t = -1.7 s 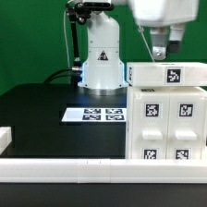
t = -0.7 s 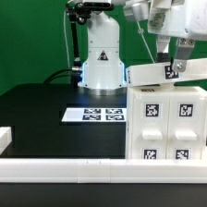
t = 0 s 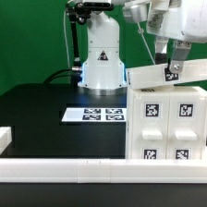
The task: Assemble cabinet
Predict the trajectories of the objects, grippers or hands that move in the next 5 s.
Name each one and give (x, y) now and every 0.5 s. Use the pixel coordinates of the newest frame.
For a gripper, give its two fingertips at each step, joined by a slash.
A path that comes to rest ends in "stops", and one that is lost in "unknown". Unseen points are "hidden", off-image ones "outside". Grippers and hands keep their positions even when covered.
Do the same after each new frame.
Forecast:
white cabinet top: (168, 74) (167, 73) (166, 72) (165, 72) (164, 74) (164, 75) (165, 75) (165, 77) (165, 77) (166, 77) (167, 76)
gripper: (174, 72)/(161, 65) (171, 75)/(161, 69) (164, 75)/(169, 70) (156, 75)/(179, 71) (152, 74)/(184, 71) (150, 75)/(186, 73) (152, 74)/(186, 74) (149, 75)/(188, 75) (148, 76)/(188, 75) (151, 76)/(185, 75) (153, 75)/(179, 76)

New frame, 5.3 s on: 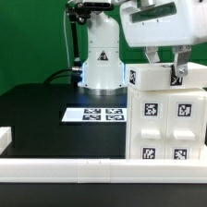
gripper: (159, 74)/(178, 77) (168, 72)/(179, 76) (163, 64)/(181, 68) (162, 58)/(190, 60) (158, 57)/(201, 53) (156, 61)/(195, 55) (161, 68)/(188, 60) (171, 67)/(179, 60) (172, 71)/(168, 64) (167, 82)/(164, 74) (165, 82)/(164, 75)

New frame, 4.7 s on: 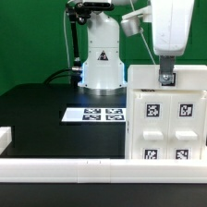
gripper: (166, 83)/(164, 74) (160, 82)/(167, 75) (151, 81)/(179, 75) (148, 79)/(184, 77) (154, 78)/(189, 79) (164, 78)/(183, 81) (174, 80)/(178, 81) (173, 77)/(181, 78) (174, 60)/(193, 59) (167, 57)/(205, 54) (166, 59)/outside

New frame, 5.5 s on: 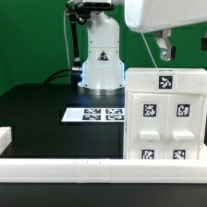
gripper: (172, 59)/(205, 52) (176, 61)/(194, 54) (179, 64)/(181, 60) (174, 68)/(173, 64) (170, 73)/(170, 68) (170, 73)/(171, 68) (165, 75)/(173, 69) (162, 80)/(173, 72) (160, 80)/(173, 74) (151, 78)/(180, 73) (148, 79)/(184, 75)

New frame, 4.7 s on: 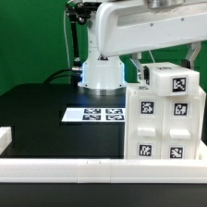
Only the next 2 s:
white cabinet body with doors: (163, 126) (166, 126) (168, 127) stops
gripper: (149, 79)/(183, 73) (149, 77)/(186, 76) (155, 77)/(184, 78) (160, 78)/(175, 80) (168, 77)/(171, 80)

